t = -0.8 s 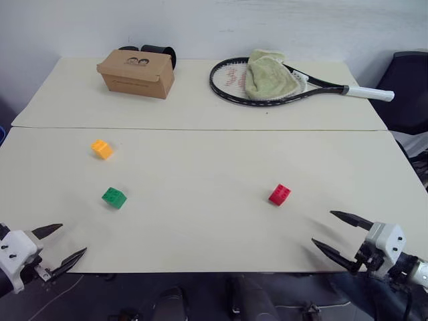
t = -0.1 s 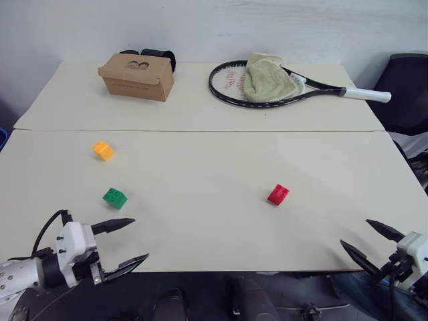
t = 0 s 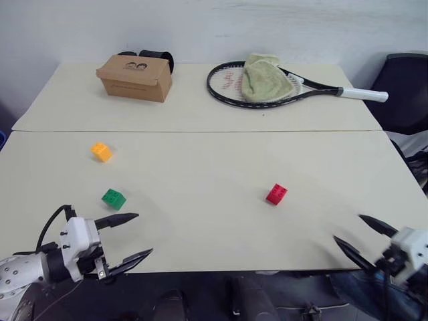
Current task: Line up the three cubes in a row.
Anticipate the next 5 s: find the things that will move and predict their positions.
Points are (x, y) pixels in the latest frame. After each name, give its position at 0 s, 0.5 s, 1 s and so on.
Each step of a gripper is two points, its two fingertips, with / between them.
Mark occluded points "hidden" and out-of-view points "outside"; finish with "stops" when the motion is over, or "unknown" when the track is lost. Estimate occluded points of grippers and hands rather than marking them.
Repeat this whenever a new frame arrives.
red toy brick: (278, 195) (263, 187) (248, 180) (235, 189) (236, 193) stops
green toy brick: (112, 199) (112, 199) (112, 199) (112, 199) (112, 199) (112, 199) (120, 196) (130, 192) (171, 194) (195, 195) (205, 196)
left gripper: (139, 215)/(153, 248) (148, 214)/(162, 248) (157, 214)/(170, 248) (134, 221)/(152, 249) (74, 235)/(102, 252) (14, 249)/(51, 255) (78, 205)/(103, 216) (127, 188)/(139, 197) (165, 186)/(171, 204) (182, 185)/(184, 209) (114, 199)/(130, 216)
right gripper: (358, 215)/(333, 235) (309, 195)/(293, 214) (260, 176)/(253, 192) (239, 177)/(237, 196) (255, 176)/(252, 202) (272, 175)/(267, 209) (262, 170)/(258, 206) (259, 169)/(255, 207) (274, 178)/(268, 214) (281, 186)/(274, 221) (279, 180)/(271, 215)

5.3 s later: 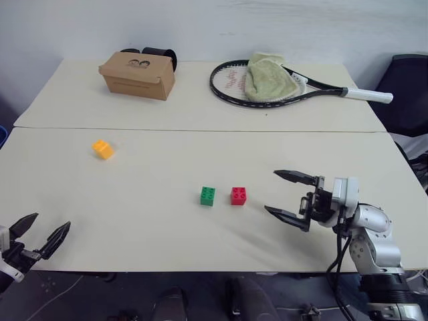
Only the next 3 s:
yellow toy brick: (100, 150) (100, 150) (98, 150) (121, 161) (153, 181) (162, 194) (158, 195)
left gripper: (38, 213)/(70, 221) (60, 141)/(88, 147) (88, 146)/(108, 153) (118, 157)/(130, 167) (152, 175)/(156, 189) (159, 184)/(158, 203) (150, 180)/(148, 205)
right gripper: (273, 172)/(264, 206) (272, 170)/(261, 203) (285, 178)/(271, 211) (290, 178)/(275, 212) (288, 176)/(275, 210) stops

